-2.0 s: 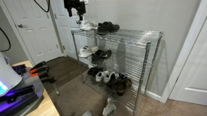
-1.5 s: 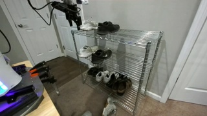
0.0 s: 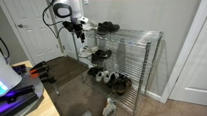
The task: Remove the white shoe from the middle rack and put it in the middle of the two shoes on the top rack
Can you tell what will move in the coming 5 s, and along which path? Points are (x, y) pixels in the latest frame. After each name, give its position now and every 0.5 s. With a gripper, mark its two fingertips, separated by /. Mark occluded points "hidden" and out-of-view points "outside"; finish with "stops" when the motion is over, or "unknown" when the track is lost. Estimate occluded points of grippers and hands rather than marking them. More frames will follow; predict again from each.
gripper: (83, 43)/(78, 38) (79, 46)/(73, 43) (71, 51)/(64, 50) (75, 48)/(67, 49) (75, 48)/(67, 49) (76, 47)/(68, 48) (78, 45)/(71, 47) (82, 46)/(75, 49) (83, 48)/(77, 51) (83, 50)/(77, 53) (81, 52)/(79, 53)

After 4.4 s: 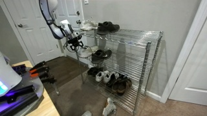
white sneaker with brown sole: (88, 52) (88, 51) (86, 50) (83, 47) (80, 52) (75, 52) (68, 49) (59, 43) (55, 37) (56, 29) (72, 20)
gripper: (83, 50)/(77, 52) (82, 52)/(79, 53) (79, 53)/(78, 53) (75, 49)/(74, 49) (72, 54)/(71, 54) (68, 53)/(67, 53) (60, 49)/(59, 49) (48, 43)/(47, 43) (41, 38)/(40, 39) (44, 31)/(43, 31) (64, 23)/(63, 24)

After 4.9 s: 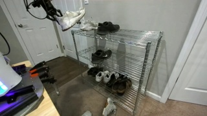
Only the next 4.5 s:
white sneaker with brown sole: (71, 20) (82, 20) (86, 21) (91, 22) (95, 25) stops
gripper: (61, 24)/(60, 24) (73, 24)/(72, 25) (76, 25)/(75, 26) (83, 26)/(82, 27) (88, 26)/(86, 27) (90, 23)/(85, 26) (83, 19)/(77, 23) (74, 20)/(67, 25) (70, 20)/(64, 26) (70, 20)/(64, 26)

